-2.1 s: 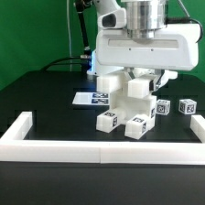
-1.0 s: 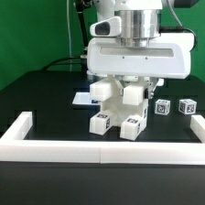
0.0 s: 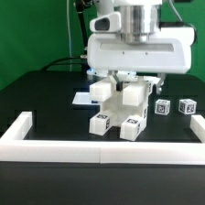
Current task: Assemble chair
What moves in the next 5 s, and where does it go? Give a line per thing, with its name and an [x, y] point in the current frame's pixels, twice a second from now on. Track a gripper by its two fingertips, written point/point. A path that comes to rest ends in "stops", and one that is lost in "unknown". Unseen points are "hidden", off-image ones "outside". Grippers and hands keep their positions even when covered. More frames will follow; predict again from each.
white toy chair: [122, 105] [126, 99] [129, 96] [129, 97] [128, 97] [128, 100] [127, 104] stops
white cube nut with markers: [163, 107] [163, 108] [163, 111] stops
gripper: [123, 87]/[154, 88] [140, 66]/[170, 67] [141, 67]/[173, 68] [127, 65]/[156, 65] [114, 69]/[143, 69] [112, 82]/[142, 84] [112, 85]/[144, 87] [122, 74]/[155, 76] [154, 68]/[184, 69] [154, 68]/[184, 70] [177, 80]/[203, 83]

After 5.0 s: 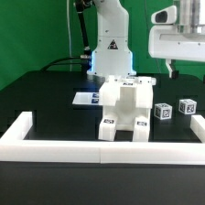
gripper: [177, 80]/[203, 83] [179, 81]/outside [179, 92]/[203, 98] [176, 96]/[200, 103] [174, 100]/[198, 107] [182, 105]/[190, 108] [185, 107]/[185, 107] [186, 102]/[194, 103] [182, 95]/outside [182, 97]/outside [184, 101]/outside

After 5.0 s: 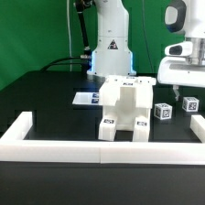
white cube nut with markers: [191, 104] [191, 104] [190, 105] [187, 94] [184, 79] [183, 78] [179, 68] [171, 67] [156, 67] [150, 69] [147, 70]
gripper: [184, 101]/outside [182, 104]/[203, 106] [186, 105]/[197, 106] [178, 100]/[190, 101] [181, 80]/[193, 81] [179, 77]/[191, 78] [174, 67]/[188, 68] [161, 67]/[175, 67] [151, 67]/[165, 66] [142, 69]/[156, 69] [139, 71]/[154, 71]

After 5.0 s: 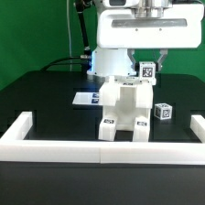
white cube nut with markers: [147, 70] [147, 71] [146, 71] [145, 73] [146, 75] stops
gripper: [139, 71]/[154, 71] [139, 71]/[153, 71] [139, 71]/[153, 71] [138, 73]/[152, 73] [138, 75]/[152, 75] [138, 76]/[152, 76] [138, 76]/[152, 76] [139, 76]/[153, 77] [141, 75]/[153, 77] [140, 75]/[156, 78] [132, 76]/[163, 78]

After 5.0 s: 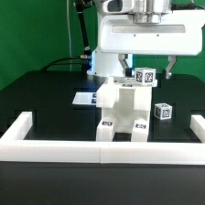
gripper: [132, 76]/[163, 78] [130, 77]/[162, 77] [129, 77]/[160, 77] [138, 77]/[152, 77] [139, 77]/[153, 78] [140, 77]/[152, 78] [136, 77]/[157, 78] [132, 76]/[164, 77] [131, 76]/[163, 76] [131, 75]/[157, 75] [137, 76]/[151, 76]

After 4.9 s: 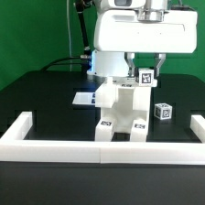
white toy chair: [124, 108] [125, 108] [127, 109] [127, 109] [127, 109] [127, 109] [128, 109] [128, 109] [128, 109] [130, 109] [131, 110]
white cube nut with markers: [144, 77] [145, 78] [147, 78] [148, 78] [148, 78] [148, 78] [148, 79] [148, 79] [148, 80] [150, 80] [151, 81]
gripper: [137, 76]/[151, 76] [138, 76]/[152, 77] [141, 77]/[152, 77] [134, 76]/[161, 77] [131, 75]/[165, 76] [133, 73]/[164, 74] [141, 74]/[156, 74] [140, 74]/[155, 75] [137, 77]/[151, 77] [140, 77]/[152, 78] [137, 77]/[167, 79]

